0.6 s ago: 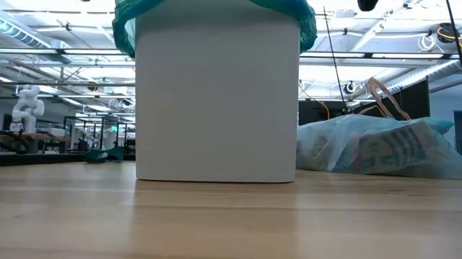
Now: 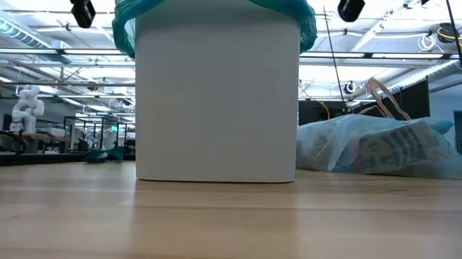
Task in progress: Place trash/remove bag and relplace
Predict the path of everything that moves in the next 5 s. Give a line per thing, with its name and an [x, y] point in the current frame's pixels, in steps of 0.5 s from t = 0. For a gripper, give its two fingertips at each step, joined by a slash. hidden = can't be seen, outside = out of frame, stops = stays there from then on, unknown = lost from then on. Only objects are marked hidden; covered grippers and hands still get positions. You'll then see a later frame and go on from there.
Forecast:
robot's left gripper: outside outside [115, 19]/[113, 10] [108, 36]/[105, 28] [119, 62]/[115, 54] [119, 60]/[116, 52] [120, 58]/[117, 51] [122, 67]/[121, 61] stops
robot's right gripper: outside outside outside [337, 37]/[337, 37] [343, 55]/[343, 55] [353, 39]/[353, 39] [369, 29]/[369, 29] [366, 48]/[366, 48] [365, 58]/[365, 58] stops

